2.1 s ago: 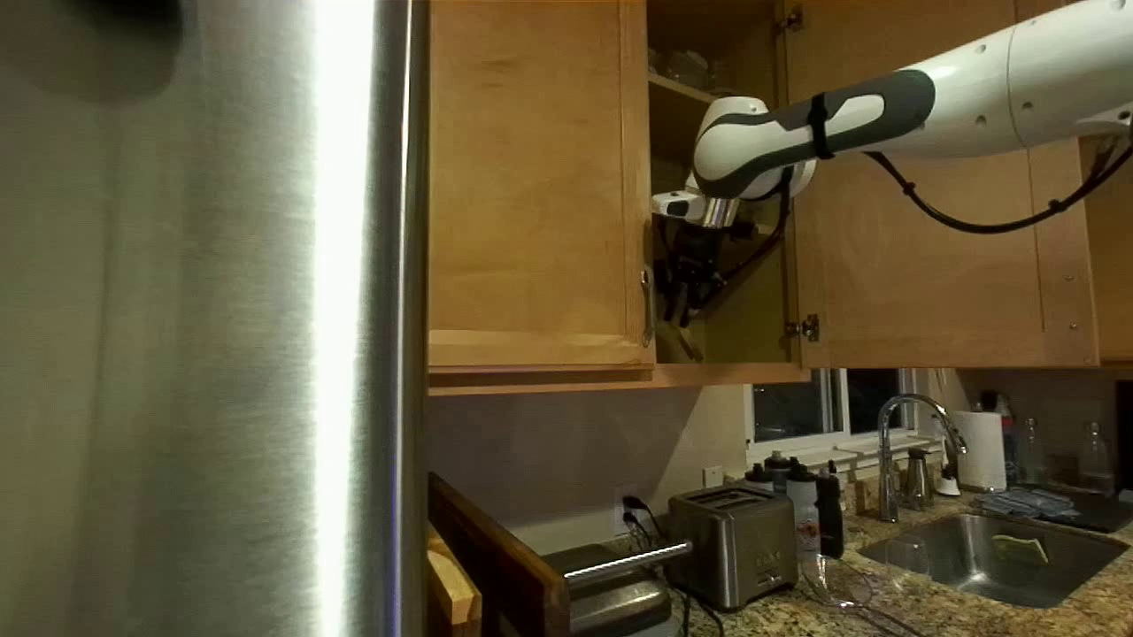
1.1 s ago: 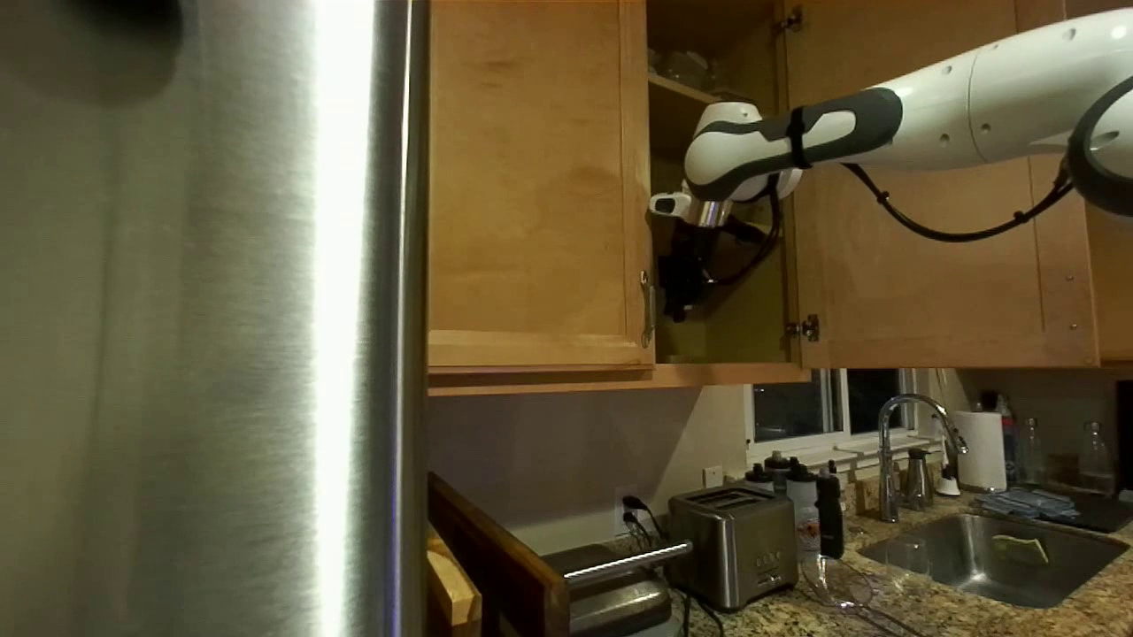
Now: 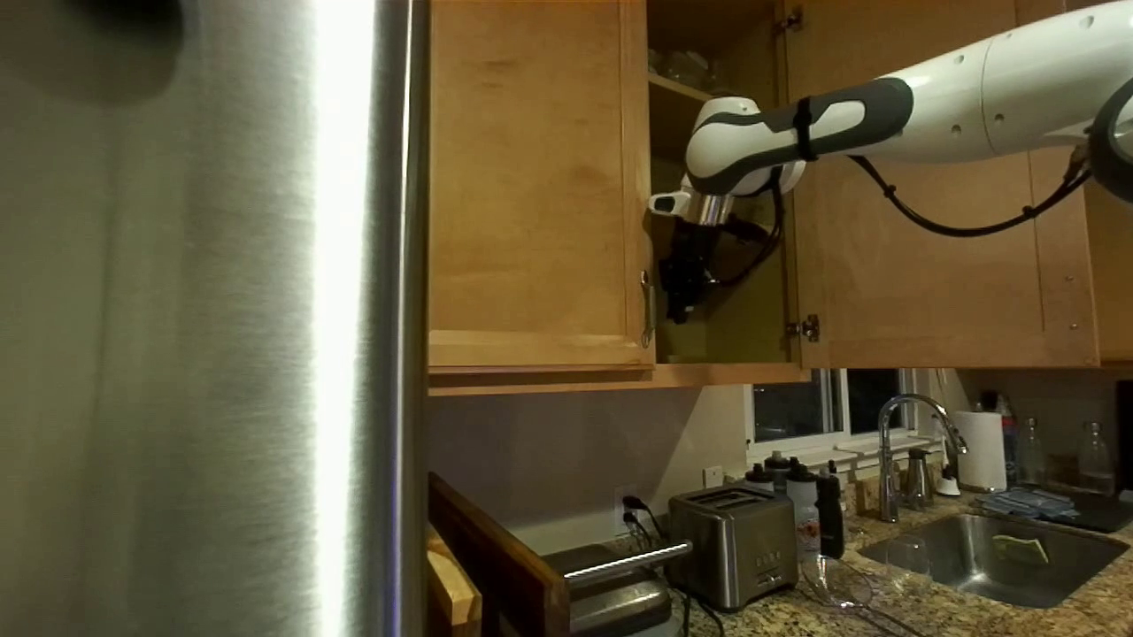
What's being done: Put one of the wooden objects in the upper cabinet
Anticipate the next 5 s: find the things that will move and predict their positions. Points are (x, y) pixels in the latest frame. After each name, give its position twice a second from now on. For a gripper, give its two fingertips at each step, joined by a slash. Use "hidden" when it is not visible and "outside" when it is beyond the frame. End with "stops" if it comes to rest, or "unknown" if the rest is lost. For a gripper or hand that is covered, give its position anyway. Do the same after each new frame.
gripper: (673, 318)/(679, 323) (698, 316)/(722, 325) (704, 354)/(731, 352) (697, 396)/(716, 390) (701, 396)/(718, 391) (738, 419)/(733, 413) (795, 437)/(780, 432) (872, 420)/(860, 429) (902, 409)/(889, 419) (905, 407)/(890, 418) (964, 394)/(927, 407)

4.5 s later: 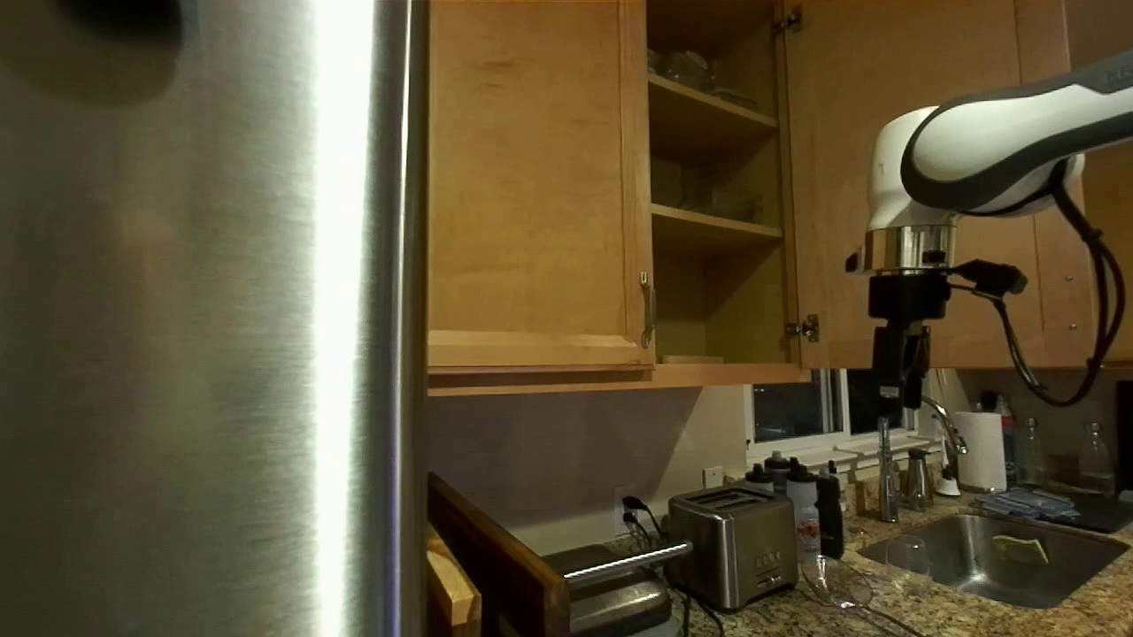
gripper: (907, 407)/(890, 417) (969, 393)/(931, 406) (1052, 369)/(1009, 392) (1091, 375)/(1044, 396) (1099, 374)/(1049, 395) (1123, 364)/(1065, 380) outside/(1091, 359) (1121, 350)/(1064, 370) (1104, 342)/(1051, 363) (1090, 343)/(1048, 367) (1075, 333)/(1042, 363)

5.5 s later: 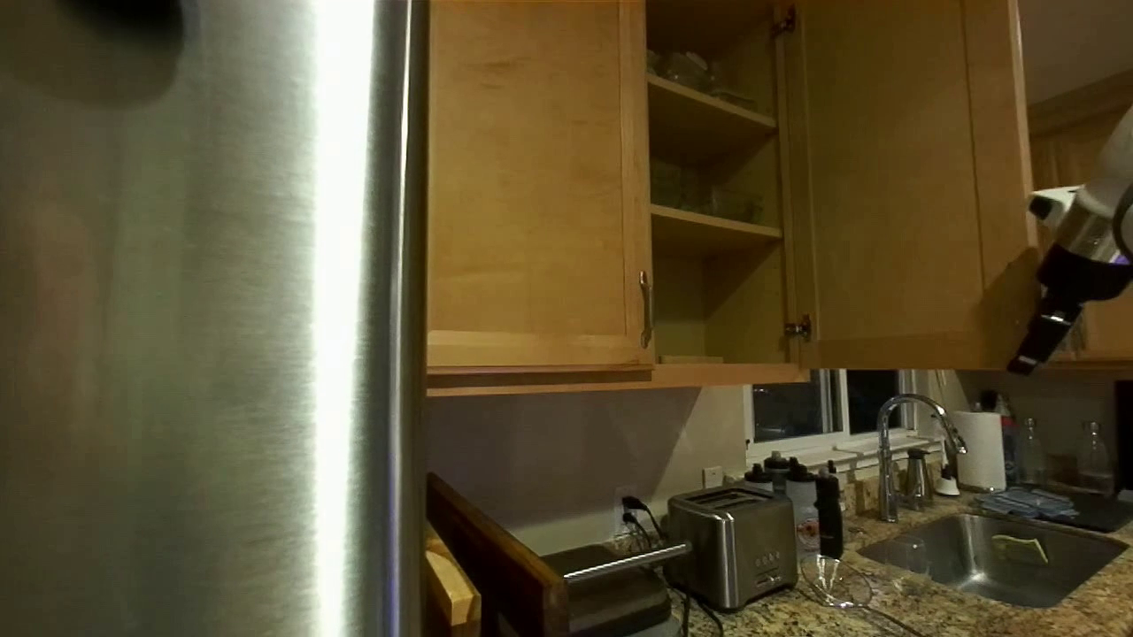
wooden cabinet door: (914, 173) (857, 173) (809, 173) (787, 175) (766, 177) (757, 177) (751, 177) (744, 178) (737, 179) (730, 180) (726, 180)
gripper: (1037, 330)/(1019, 367) (932, 326)/(937, 368) (862, 303)/(887, 350) (889, 312)/(905, 355) (914, 317)/(919, 355) (912, 317)/(916, 354) (864, 299)/(852, 325) (781, 289)/(755, 302) (715, 280)/(701, 286) (676, 270)/(675, 270) (663, 269)/(662, 269)

